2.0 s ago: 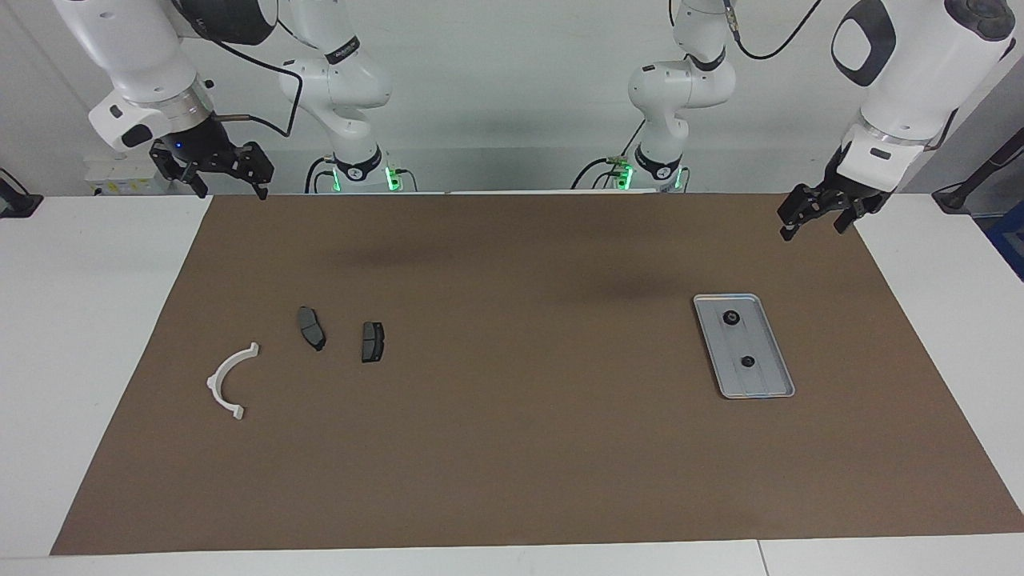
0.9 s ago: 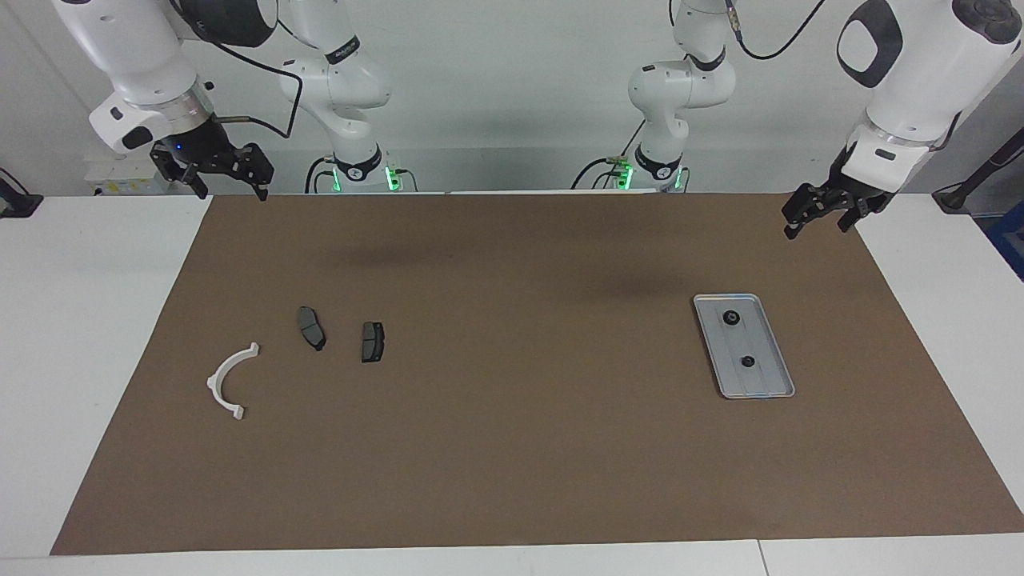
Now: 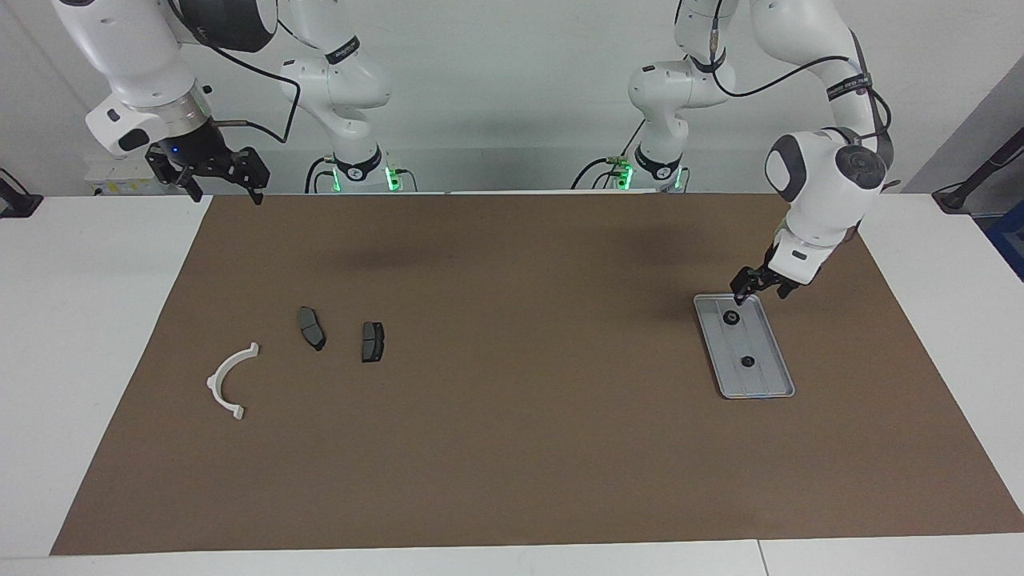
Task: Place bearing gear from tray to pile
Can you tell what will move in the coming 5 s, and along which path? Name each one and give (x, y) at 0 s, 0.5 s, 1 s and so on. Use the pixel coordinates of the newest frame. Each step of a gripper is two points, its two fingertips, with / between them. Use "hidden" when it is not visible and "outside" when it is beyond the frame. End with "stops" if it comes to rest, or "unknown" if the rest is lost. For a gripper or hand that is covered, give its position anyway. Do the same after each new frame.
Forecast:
larger black bearing gear: (731, 317) (731, 317) (731, 317) (731, 317) (731, 317) (714, 327) (618, 333) (555, 347) stops
robot's left gripper: (741, 302)/(781, 295) (727, 317)/(762, 309) (724, 322)/(754, 315) (723, 323)/(752, 316) (727, 323)/(741, 319) (714, 332)/(727, 327) (618, 337)/(630, 329) (552, 353)/(563, 344) (552, 361)/(563, 351) (551, 362)/(563, 352) (569, 368)/(598, 341)
robot's right gripper: (201, 198)/(257, 200) (201, 204)/(257, 207) (207, 228)/(261, 230) (225, 269)/(276, 271) (233, 290)/(283, 289) (231, 289)/(281, 289) (231, 290)/(280, 290) (223, 297)/(274, 294) (223, 297)/(274, 294) (225, 313)/(276, 309) (247, 339)/(301, 336)

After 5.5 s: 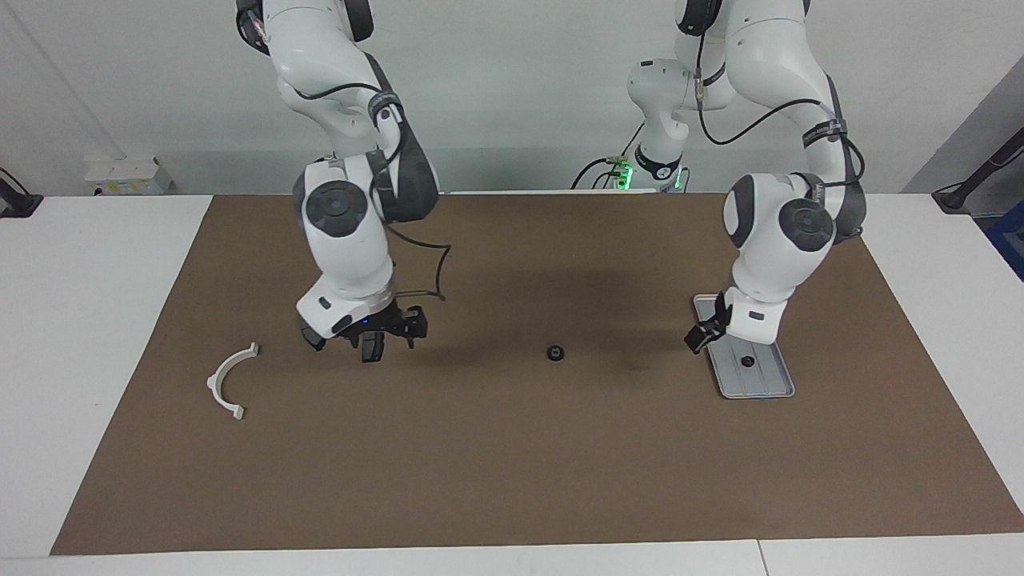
larger black bearing gear: (555, 352) (555, 352) (555, 352) (555, 352) (555, 352) (555, 352) (555, 352) (555, 352) (555, 352) (522, 352) (371, 362)
smaller black bearing gear: (747, 362) (747, 362) (747, 362) (747, 362) (747, 362) (747, 362) (747, 362) (762, 340) (775, 316) (751, 311) (668, 317)
robot's left gripper: (702, 350)/(739, 331) (750, 356)/(775, 346) (743, 362)/(766, 354) (739, 363)/(759, 357) (746, 365)/(765, 359) (744, 368)/(763, 362) (749, 365)/(758, 362) (763, 343)/(773, 340) (777, 318)/(787, 314) (754, 314)/(763, 309) (670, 319)/(679, 314)
robot's right gripper: (362, 343)/(413, 344) (469, 317)/(513, 323) (517, 326)/(560, 329) (533, 334)/(575, 336) (538, 343)/(579, 344) (537, 351)/(577, 352) (532, 351)/(572, 352) (540, 351)/(571, 351) (548, 352)/(563, 352) (524, 350)/(540, 350) (360, 359)/(380, 356)

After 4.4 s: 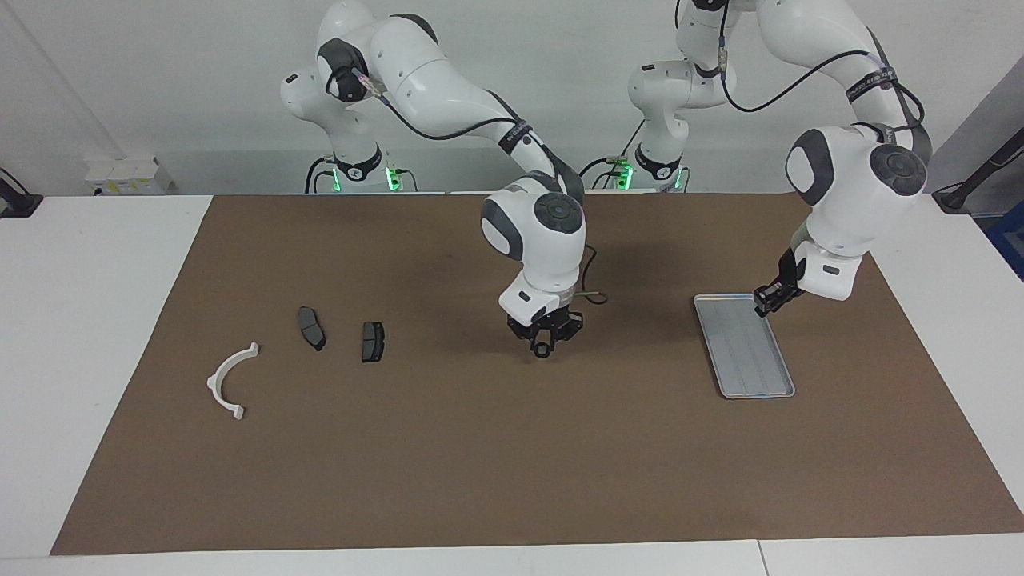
larger black bearing gear: (542, 350) (390, 361) (272, 372) (283, 370) (289, 371) stops
smaller black bearing gear: (762, 310) (681, 315) (570, 343) (561, 350) stops
robot's left gripper: (763, 313)/(772, 309) (687, 318)/(696, 313) (573, 349)/(581, 343) (561, 358)/(569, 353) (555, 358)/(571, 348) (614, 344)/(644, 317) (764, 259)/(801, 240) (821, 221)/(865, 207) (794, 226)/(839, 214) (784, 238)/(829, 227) (783, 238)/(828, 227)
robot's right gripper: (533, 349)/(549, 349) (387, 358)/(407, 356) (258, 370)/(278, 366) (274, 368)/(292, 365) (279, 370)/(297, 366) (283, 372)/(300, 368) (273, 372)/(307, 365) (315, 356)/(356, 351) (418, 331)/(460, 331) (508, 330)/(547, 333) (536, 334)/(573, 336)

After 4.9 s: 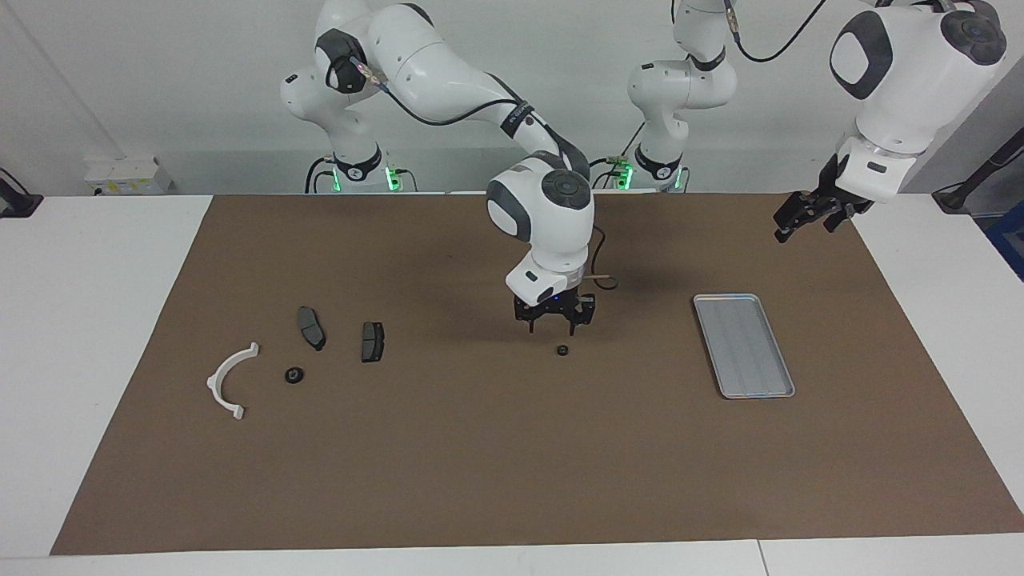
smaller black bearing gear: (562, 350) (562, 350) (562, 350) (562, 350) (562, 350) (562, 350) (564, 350) (507, 363) (351, 377) (310, 381) (316, 378)
robot's right gripper: (535, 332)/(572, 335) (539, 340)/(576, 342) (542, 348)/(579, 350) (541, 353)/(577, 355) (545, 355)/(579, 356) (557, 355)/(576, 355) (548, 356)/(562, 357) (472, 370)/(489, 370) (331, 382)/(348, 378) (307, 385)/(323, 380) (316, 382)/(331, 377)

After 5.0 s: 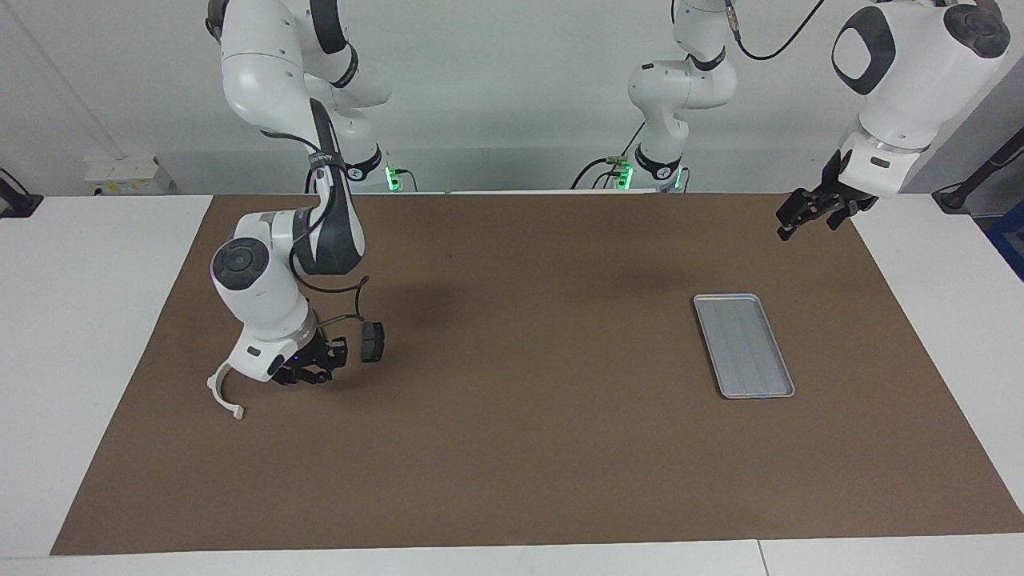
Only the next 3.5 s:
robot's right gripper: (316, 382)/(332, 377) (321, 379)/(336, 374) (325, 378)/(340, 373) (298, 366)/(345, 354) (200, 298)/(265, 291) (187, 220)/(246, 223) (222, 221)/(279, 221) (224, 220)/(281, 219)

